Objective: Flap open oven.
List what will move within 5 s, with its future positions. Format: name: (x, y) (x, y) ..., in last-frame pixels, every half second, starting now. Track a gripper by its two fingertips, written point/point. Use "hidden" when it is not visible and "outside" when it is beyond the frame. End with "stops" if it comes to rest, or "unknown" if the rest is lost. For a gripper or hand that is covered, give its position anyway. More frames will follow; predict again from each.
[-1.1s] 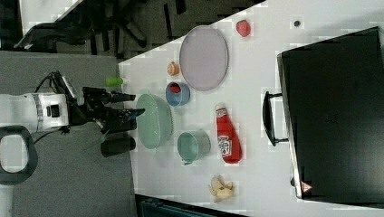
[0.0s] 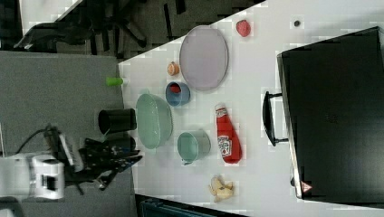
oven door with black handle: (284, 117) (284, 117) (284, 117) (284, 117) (284, 117) (284, 118) (283, 118) (279, 118) (275, 117) (271, 116) (271, 116)
robot gripper: (142, 157)/(139, 151) (177, 148)/(174, 143) (211, 139)/(208, 136) (245, 131)/(241, 129) (267, 128)/(263, 129) (281, 125)/(277, 128) (279, 122)/(276, 125) (274, 122)/(271, 124) (267, 123)/(264, 125) (259, 123)/(258, 125) (260, 123)/(258, 125)

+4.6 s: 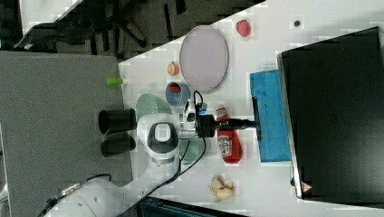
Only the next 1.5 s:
robot gripper: (259, 123)/(257, 125) (260, 123)/(258, 125) (243, 120)/(240, 121) (197, 114)/(193, 110)

